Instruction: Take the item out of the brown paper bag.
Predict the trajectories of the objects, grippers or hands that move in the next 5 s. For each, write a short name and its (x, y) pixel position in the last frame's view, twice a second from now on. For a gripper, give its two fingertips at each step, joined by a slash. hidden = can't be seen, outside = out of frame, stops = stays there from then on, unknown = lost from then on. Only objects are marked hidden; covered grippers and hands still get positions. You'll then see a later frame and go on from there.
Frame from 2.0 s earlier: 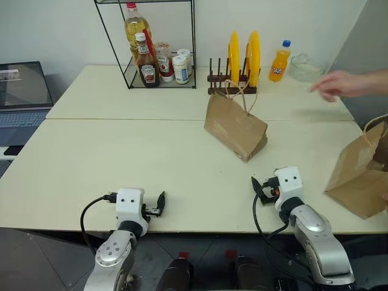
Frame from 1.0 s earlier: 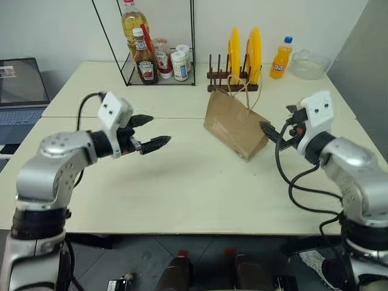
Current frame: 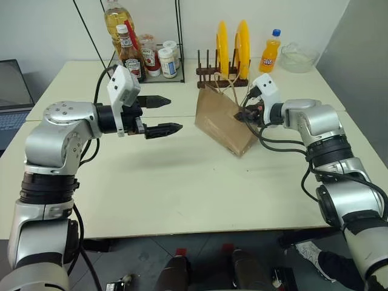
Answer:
small brown paper bag: (227, 120) (213, 118) (188, 137) (192, 132) (193, 125) (200, 127) (204, 124) (202, 131) (200, 129) (204, 128) (203, 128)
left gripper: (182, 126)/(172, 101) (170, 142)/(156, 120) (154, 159)/(134, 139) (157, 156)/(136, 138) (162, 153)/(142, 135) (146, 122)/(124, 106) (175, 87)/(144, 77) (184, 116)/(173, 95) (156, 171)/(160, 147) (160, 160)/(158, 138) (175, 92)/(148, 80)
right gripper: (234, 116)/(249, 101) (224, 112)/(227, 107) (201, 126)/(202, 122) (202, 118)/(203, 115) (202, 118)/(206, 107) (226, 121)/(234, 95) (232, 141)/(256, 129) (232, 147)/(258, 134) (238, 138)/(262, 126) (238, 138)/(261, 125) (231, 146)/(252, 129)

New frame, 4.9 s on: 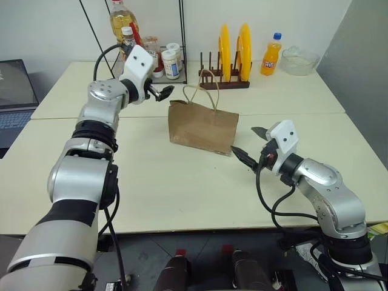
small brown paper bag: (203, 127) (204, 133) (200, 148) (198, 160) (197, 161) (196, 161) (196, 155) (196, 154) (198, 152) (204, 149) (204, 146)
left gripper: (174, 86)/(144, 76) (178, 117)/(166, 97) (167, 149)/(169, 124) (167, 171)/(180, 145) (188, 175)/(197, 157) (209, 167)/(211, 164) (213, 144)/(213, 141) (211, 136)/(211, 134) (211, 129)/(211, 127) (214, 108)/(214, 107) (216, 86)/(216, 84)
right gripper: (230, 145)/(251, 128) (233, 150)/(255, 132) (233, 149)/(255, 132) (236, 171)/(251, 149) (235, 194)/(243, 166) (232, 215)/(233, 182) (209, 209)/(201, 183) (194, 207)/(187, 190) (192, 201)/(190, 196) (200, 198)/(199, 196) (202, 198)/(202, 196)

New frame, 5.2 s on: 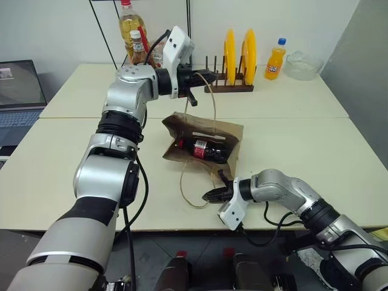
small brown paper bag: (204, 145) (203, 148) (202, 148) (203, 147) (204, 146) (207, 147) (209, 148) (207, 142) (206, 137) (205, 133) (202, 133)
cola bottle with red label: (204, 150) (204, 150) (204, 150) (202, 149) (201, 149) (203, 151) (205, 152) (233, 129) (262, 105) (288, 100) (296, 142)
left gripper: (217, 78)/(217, 75) (217, 82)/(217, 79) (218, 84)/(218, 82) (218, 86)/(218, 85) (218, 88)/(218, 86) (220, 87)/(220, 85) (221, 85)/(221, 82) (216, 84)/(215, 82) (210, 84)/(210, 82) stops
right gripper: (202, 198)/(202, 196) (226, 216)/(221, 192) (186, 157)/(186, 154) (186, 159)/(191, 149) (199, 159)/(209, 142) (198, 159)/(205, 143) (199, 159)/(203, 144) (227, 141)/(236, 123) (256, 122)/(270, 103) (281, 119)/(298, 99) (290, 153)/(304, 135)

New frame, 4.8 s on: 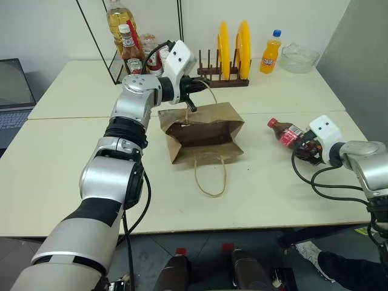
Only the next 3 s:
small brown paper bag: (202, 133) (202, 133) (205, 128) (196, 117) (187, 107) (186, 106) (192, 110)
left gripper: (210, 83)/(209, 81) (207, 87)/(207, 84) (198, 74)/(196, 72) (180, 73)/(164, 69) (162, 73)/(132, 67) (153, 114)/(118, 109) (145, 161)/(107, 158)
right gripper: (290, 152)/(304, 135) (289, 154)/(304, 135) (272, 126)/(297, 114) (264, 123)/(291, 114) (256, 121)/(285, 113) (250, 138)/(279, 130) (247, 154)/(273, 147)

